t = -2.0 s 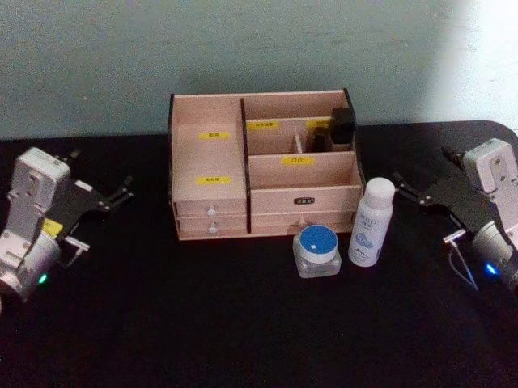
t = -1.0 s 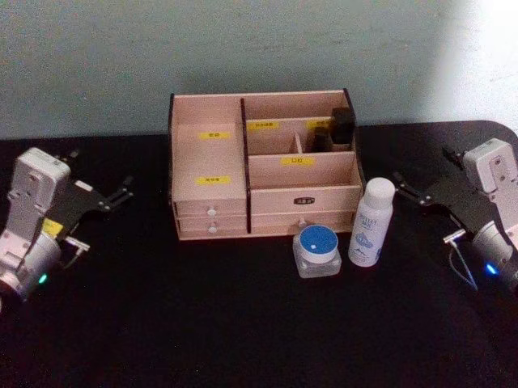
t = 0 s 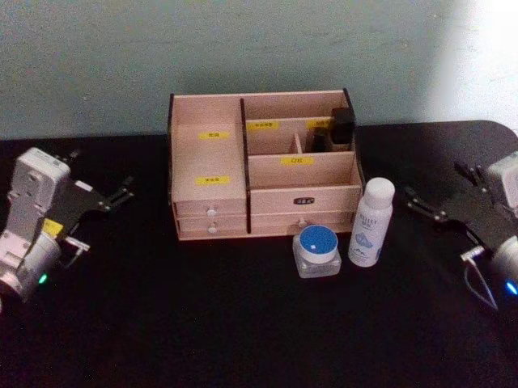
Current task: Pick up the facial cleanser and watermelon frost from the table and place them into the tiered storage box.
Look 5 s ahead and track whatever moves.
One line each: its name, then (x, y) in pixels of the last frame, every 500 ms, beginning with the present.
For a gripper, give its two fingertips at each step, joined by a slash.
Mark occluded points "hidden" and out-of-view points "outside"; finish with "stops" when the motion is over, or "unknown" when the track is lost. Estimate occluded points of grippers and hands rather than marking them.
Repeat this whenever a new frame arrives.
white spray bottle: (372, 223) (372, 223) (372, 223) (372, 223) (372, 223) (372, 223) (371, 223) (366, 206) (354, 164) (342, 123) (308, 101)
robot's right gripper: (411, 190)/(459, 163) (415, 238)/(461, 209) (377, 253)/(419, 227) (358, 231)/(401, 208) (350, 218)/(393, 194) (351, 217)/(391, 195) (358, 212)/(384, 198) (363, 206)/(389, 191) (369, 155)/(396, 140) (329, 110)/(354, 95) (295, 88)/(319, 74)

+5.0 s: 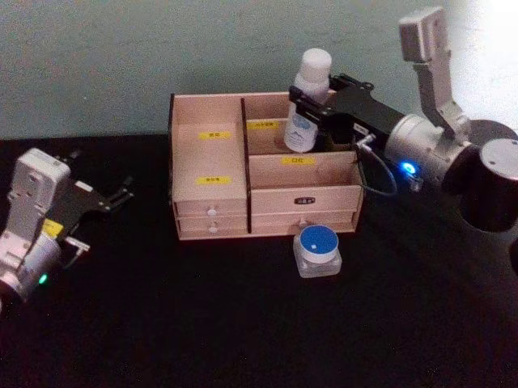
white spray bottle: (308, 101) (295, 101) (283, 101) (281, 115) (280, 129) (281, 133) stops
robot's right gripper: (295, 88)/(319, 74) (281, 88)/(305, 75) (271, 89)/(294, 76) (267, 105)/(290, 92) (267, 119)/(290, 105) (268, 121)/(290, 108) (262, 124)/(296, 104) (265, 120)/(303, 97) (289, 155)/(325, 126) (312, 225)/(344, 190) (322, 262)/(352, 227)

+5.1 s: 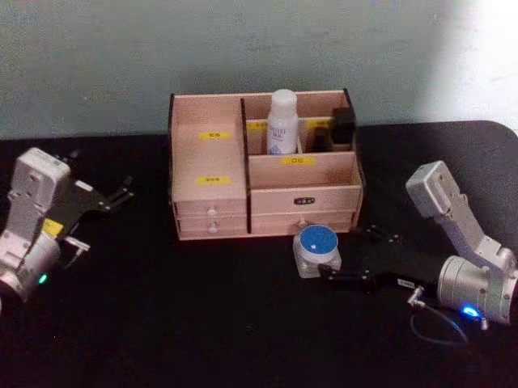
clear jar with blue lid: (317, 252) (317, 252) (317, 252) (317, 252) (317, 252) (316, 250) (316, 246) (305, 223) (280, 172) (245, 145) (214, 131)
robot's right gripper: (322, 266)/(352, 231) (317, 269)/(347, 234) (307, 261)/(337, 227) (304, 258)/(334, 225) (305, 257)/(333, 226) (308, 253)/(329, 229) (310, 252)/(331, 227) (306, 225)/(328, 199) (277, 171)/(300, 146) (231, 131)/(254, 109) (202, 128)/(225, 108)

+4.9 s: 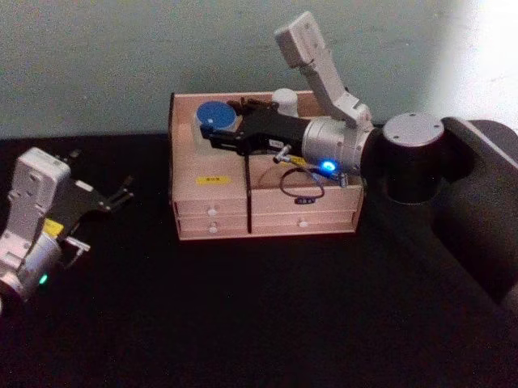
clear jar with blue lid: (215, 129) (210, 143) (210, 147) stops
robot's right gripper: (206, 126)/(229, 105) (199, 139)/(222, 120) (199, 144)/(222, 124) (196, 149)/(227, 121) (195, 144)/(227, 116) (212, 96)/(248, 67) (311, 70)/(355, 50) (377, 110)/(426, 95) (385, 151)/(434, 140) (384, 161)/(431, 150) (384, 160)/(431, 149)

